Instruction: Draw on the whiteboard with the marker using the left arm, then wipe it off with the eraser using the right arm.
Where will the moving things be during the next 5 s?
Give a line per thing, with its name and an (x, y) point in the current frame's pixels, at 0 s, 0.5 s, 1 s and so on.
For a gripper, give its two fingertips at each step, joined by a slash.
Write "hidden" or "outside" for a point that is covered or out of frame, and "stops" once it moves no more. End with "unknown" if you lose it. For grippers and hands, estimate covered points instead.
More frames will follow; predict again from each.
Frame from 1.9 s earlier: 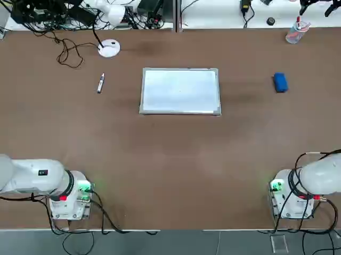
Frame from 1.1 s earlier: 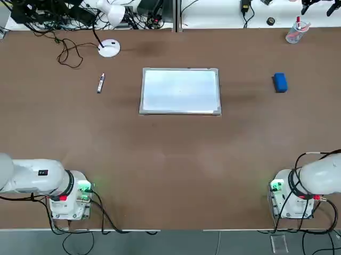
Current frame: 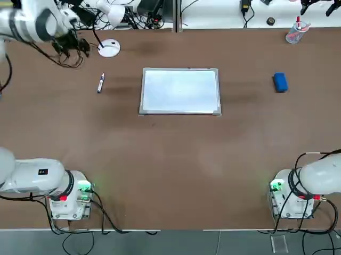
white marker pen: (101, 83) (101, 83) (101, 83) (101, 83) (100, 83) (103, 81) (111, 75) (118, 68) (139, 66) (163, 65) (179, 66)
left gripper: (68, 57)/(88, 55) (79, 69)/(96, 69) (89, 79)/(104, 78) (93, 83)/(104, 83) (96, 84)/(103, 84) (101, 81)/(105, 82) (108, 75)/(113, 75) (116, 69)/(120, 68) (136, 68)/(141, 66) (160, 68)/(164, 64) (177, 68)/(180, 64)

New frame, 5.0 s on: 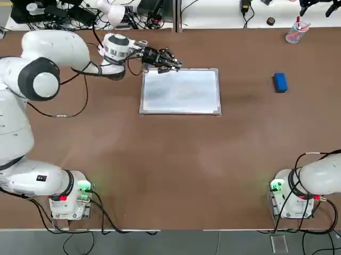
white marker pen: (179, 66) (187, 74) (190, 81) (193, 83) (194, 85) (194, 86) (193, 86) (191, 84) (190, 83) (189, 84) (187, 84)
left gripper: (177, 68)/(180, 64) (186, 75)/(188, 71) (189, 83)/(191, 79) (192, 85)/(193, 81) (193, 87)/(194, 83) (193, 88)/(194, 84) (192, 87)/(193, 83) (191, 85)/(192, 82) (189, 84)/(190, 81) (188, 85)/(190, 81) (186, 85)/(188, 81)
right gripper: (302, 15)/(327, 16) (302, 16)/(327, 16) (303, 17)/(328, 16) (303, 17)/(328, 16) (303, 17)/(328, 16) (303, 17)/(328, 16) (303, 17)/(328, 16) (303, 17)/(328, 16) (302, 17)/(328, 16) (299, 19)/(325, 19) (297, 23)/(322, 23)

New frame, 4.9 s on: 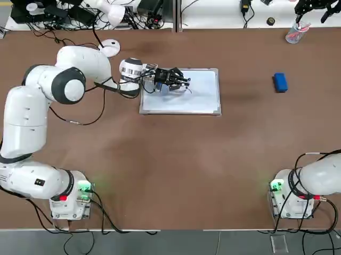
white marker pen: (188, 84) (185, 85) (182, 85) (181, 81) (177, 72) (166, 60) (139, 58) (114, 61) (103, 69) (100, 78) (100, 83)
left gripper: (187, 85)/(189, 81) (184, 86)/(186, 82) (181, 86)/(183, 81) (180, 82)/(182, 78) (176, 73)/(178, 69) (164, 62)/(167, 58) (137, 59)/(141, 56) (112, 62)/(117, 61) (100, 70)/(105, 70) (98, 79)/(103, 79) (98, 84)/(103, 85)
right gripper: (297, 22)/(322, 22) (296, 25)/(321, 24) (295, 28)/(319, 26) (296, 30)/(320, 28) (297, 31)/(320, 28) (301, 34)/(322, 29) (301, 42)/(318, 36) (296, 50)/(311, 44) (293, 60)/(308, 55) (286, 67)/(301, 64) (281, 72)/(297, 70)

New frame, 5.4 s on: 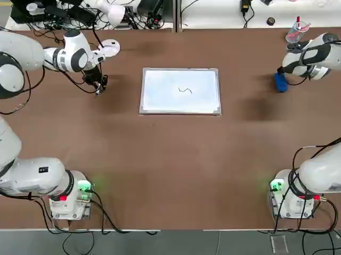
blue eraser: (280, 82) (280, 82) (280, 82) (280, 82) (280, 82) (280, 82) (280, 82) (280, 82) (281, 82) (277, 80) (263, 77)
left gripper: (97, 86)/(103, 86) (95, 86)/(106, 86) (93, 85)/(108, 85) (93, 84)/(109, 85) (93, 84)/(109, 84) (89, 73)/(106, 72) (82, 55)/(100, 54) (67, 30)/(88, 29) (54, 20)/(75, 18) (48, 20)/(68, 18) (45, 20)/(64, 18)
right gripper: (279, 75)/(294, 73) (277, 76)/(292, 75) (275, 77)/(290, 76) (275, 78)/(288, 77) (275, 79)/(288, 78) (275, 79)/(287, 78) (275, 80)/(287, 79) (275, 80)/(287, 79) (275, 80)/(287, 78) (271, 77)/(283, 76) (257, 74)/(269, 73)

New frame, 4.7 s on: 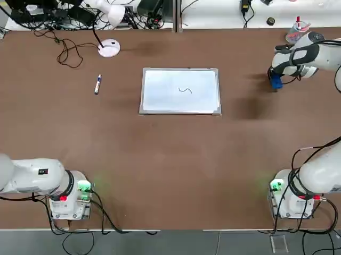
blue eraser: (275, 79) (255, 76) (234, 72) (221, 74) (211, 78) (200, 81) (198, 84) (195, 88) (186, 91) (176, 94) (175, 95)
right gripper: (270, 76)/(281, 75) (249, 73)/(260, 72) (228, 69)/(240, 69) (216, 71)/(227, 71) (205, 74)/(217, 74) (195, 77)/(206, 78) (192, 81)/(204, 82) (190, 85)/(201, 86) (181, 88)/(192, 89) (171, 91)/(182, 92) (169, 91)/(181, 93)

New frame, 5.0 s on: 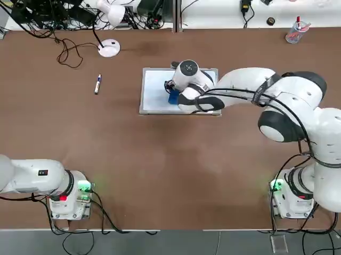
blue eraser: (175, 95) (184, 87) (193, 81) (202, 75) (200, 82) (197, 87) (190, 89) (182, 91) (176, 93) (174, 93) (185, 84)
right gripper: (169, 91)/(181, 93) (179, 83)/(190, 85) (188, 77)/(199, 79) (197, 71)/(208, 73) (195, 78)/(206, 80) (192, 84)/(203, 85) (185, 86)/(196, 87) (177, 88)/(188, 89) (171, 90)/(182, 92) (169, 89)/(181, 91) (180, 80)/(191, 82)

